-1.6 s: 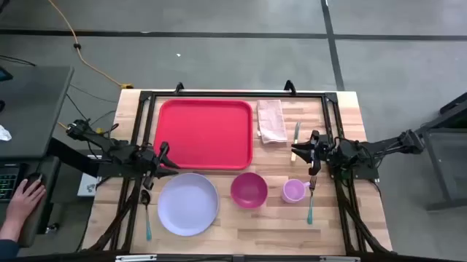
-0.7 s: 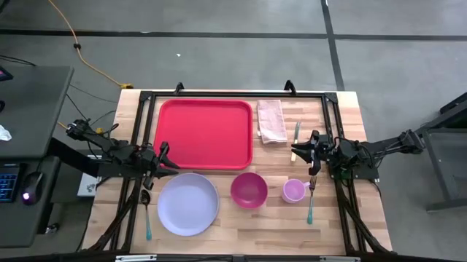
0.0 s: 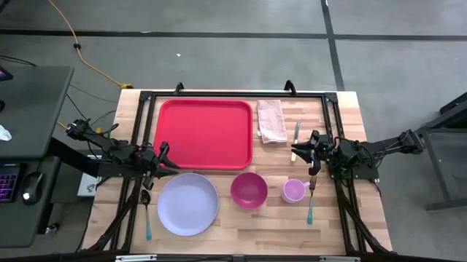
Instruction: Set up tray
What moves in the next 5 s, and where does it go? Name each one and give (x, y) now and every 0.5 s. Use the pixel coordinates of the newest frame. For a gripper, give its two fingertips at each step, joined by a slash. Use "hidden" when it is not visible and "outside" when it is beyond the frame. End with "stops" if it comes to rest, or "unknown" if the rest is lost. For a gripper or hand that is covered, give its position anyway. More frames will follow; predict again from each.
robot's left gripper: (180, 168)/(178, 174) (180, 168)/(178, 174) (180, 168)/(178, 174) (180, 168)/(178, 174) (161, 144)/(158, 148) (153, 136)/(150, 140) (176, 145)/(174, 147) (180, 151)/(179, 152) (180, 154)/(180, 156) stops
robot's right gripper: (291, 150)/(291, 147) (291, 150)/(291, 147) (291, 150)/(291, 147) (291, 150)/(291, 147) (294, 142)/(294, 140) (307, 133)/(307, 130) (299, 138)/(299, 134) (297, 157)/(298, 153) (305, 173)/(306, 170) (303, 171)/(303, 167) (298, 175)/(298, 171)

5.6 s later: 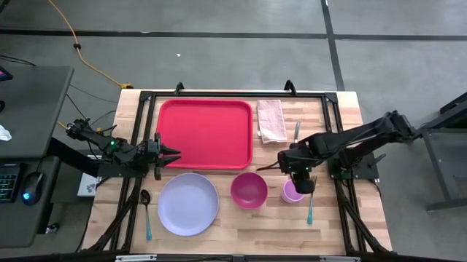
light purple cup: (294, 191) (294, 191) (294, 191) (293, 191) (287, 182) (281, 174) (275, 165) (257, 150) (239, 135) (224, 123) (218, 120)
robot's left gripper: (180, 152)/(180, 157) (180, 152)/(180, 157) (180, 152)/(180, 157) (180, 152)/(181, 157) (180, 152)/(181, 157) (180, 152)/(181, 157) (180, 155)/(180, 159) (180, 160)/(180, 165) (179, 169)/(177, 173) (179, 169)/(177, 173) (180, 156)/(179, 161)
robot's right gripper: (294, 179)/(294, 173) (295, 184)/(293, 177) (293, 184)/(291, 176) (292, 181)/(291, 177) (291, 181)/(291, 181) (287, 179)/(287, 179) (279, 153)/(279, 153) (264, 143)/(264, 143) (232, 121)/(232, 121) (227, 110)/(227, 110) (224, 111)/(224, 111)

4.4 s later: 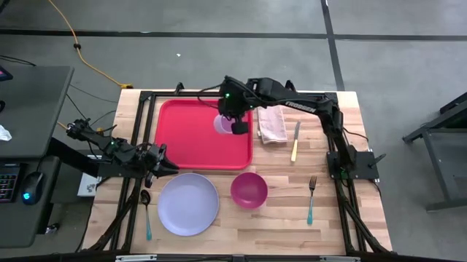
light purple cup: (225, 123) (219, 121) (213, 118) (207, 115) (201, 112) (194, 108) (190, 106) (185, 102) (185, 98) (189, 98) (188, 104)
robot's left gripper: (179, 169)/(177, 173) (180, 164)/(179, 168) (174, 135)/(173, 138) (172, 131)/(171, 133) (171, 130)/(170, 131) (170, 127)/(170, 129) (171, 125)/(171, 126) (168, 121)/(169, 122) (169, 116)/(173, 118) (176, 109)/(181, 111) (168, 106)/(174, 108)
robot's right gripper: (228, 112)/(228, 112) (225, 111)/(225, 111) (220, 109)/(220, 109) (208, 104)/(208, 104) (203, 104)/(203, 104) (205, 100)/(205, 100) (200, 98)/(200, 98) (194, 95)/(194, 95) (194, 91)/(194, 91) (197, 92)/(197, 92) (193, 100)/(193, 100)

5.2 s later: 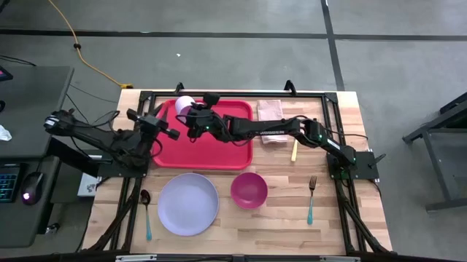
light purple cup: (186, 108) (185, 111) (188, 111) (190, 113) (191, 112) (192, 113) (193, 114) (193, 114) (192, 115) stops
robot's left gripper: (162, 103)/(168, 106) (172, 115)/(177, 118) (182, 114)/(186, 118) (184, 114)/(188, 118) (186, 118)/(186, 118) (185, 118)/(188, 121) (188, 121)/(188, 121) (188, 121)/(189, 122) (187, 122)/(188, 123) (185, 120)/(187, 122) (182, 117)/(188, 122)
robot's right gripper: (192, 102)/(192, 102) (191, 105)/(191, 105) (195, 106)/(195, 106) (196, 106)/(196, 106) (196, 107)/(196, 107) (195, 108)/(195, 108) (196, 109)/(196, 109) (196, 110)/(196, 110) (195, 111)/(195, 111) stops

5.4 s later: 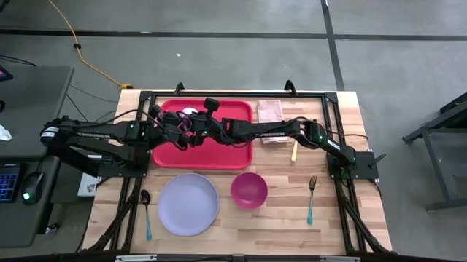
light purple cup: (188, 119) (188, 120) (187, 121) (186, 122) (183, 121) (175, 116) (168, 111) (166, 109) (167, 107) (169, 105) (171, 106)
robot's left gripper: (179, 112)/(187, 120) (179, 114)/(187, 122) (182, 117)/(183, 118) (181, 118)/(181, 118) (175, 117)/(175, 117) (165, 110)/(165, 110) (158, 106)/(158, 106) (155, 105)/(156, 105) (157, 102)/(157, 102) stops
robot's right gripper: (192, 113)/(192, 113) (191, 115)/(191, 115) (191, 115)/(191, 115) (189, 116)/(189, 116) (188, 117)/(188, 115) (192, 116)/(193, 113) (204, 118)/(205, 114) (213, 115)/(214, 111) (210, 117)/(212, 114) (209, 130)/(211, 126) (238, 123)/(240, 120)

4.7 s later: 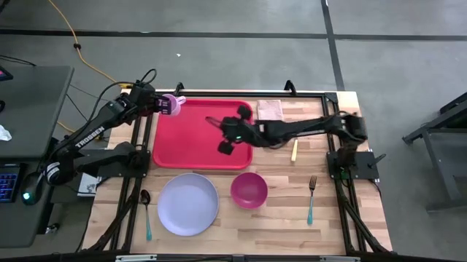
robot's right gripper: (221, 126)/(223, 123) (246, 123)/(248, 120) (251, 125)/(253, 122) stops

